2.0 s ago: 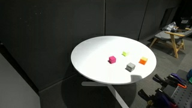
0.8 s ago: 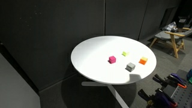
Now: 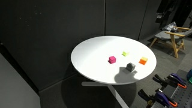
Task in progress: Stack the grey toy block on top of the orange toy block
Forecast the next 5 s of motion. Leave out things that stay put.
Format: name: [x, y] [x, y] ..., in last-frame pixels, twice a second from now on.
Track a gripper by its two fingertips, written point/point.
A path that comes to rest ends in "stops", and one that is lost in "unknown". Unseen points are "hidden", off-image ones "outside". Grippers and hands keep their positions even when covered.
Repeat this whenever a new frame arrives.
gripper: [165, 21]/[158, 23] [154, 26]/[147, 29] [151, 33]/[144, 35] [151, 36]/[144, 39] [151, 37]/[144, 40] [149, 38]/[142, 41] [147, 44]/[140, 47] [144, 47]/[138, 51] [139, 50]/[133, 54] [136, 53]/[130, 57] [134, 56]/[128, 59]

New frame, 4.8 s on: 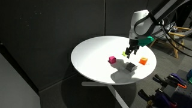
grey toy block: [131, 67] [131, 67] [131, 67] [131, 67] [131, 67] [131, 67] [133, 66] [133, 61] [134, 55] [137, 50] [140, 46]
gripper: [135, 54]/[128, 58] [135, 58]/[128, 62] [135, 61]/[128, 65] [134, 62]/[127, 66] [133, 63]/[127, 66] [132, 65]/[128, 67] [135, 64]/[131, 67] [135, 59]/[131, 61] [135, 52]/[131, 54] [139, 47]/[135, 49] [142, 44]/[137, 45]

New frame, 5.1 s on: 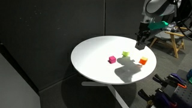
grey toy block: [140, 46] [143, 44] [144, 46] [144, 49] [146, 50] [147, 52] [148, 54] [148, 56] stops
gripper: [143, 44]/[138, 45] [146, 42]/[141, 43] [147, 45]/[142, 46] [146, 47]/[142, 48] [148, 48]/[144, 50] [149, 50]/[145, 51] [150, 52]/[145, 53] [150, 54]/[146, 55] stops

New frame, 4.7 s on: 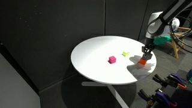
gripper: [149, 54]/[145, 56] [150, 54]/[144, 56] [151, 53]/[144, 55] [151, 51]/[144, 54] [148, 47]/[140, 50] [145, 46]/[138, 48] [148, 44]/[140, 47] [149, 42]/[141, 45] [151, 40]/[143, 43] [153, 39]/[144, 42] [153, 39]/[145, 42]

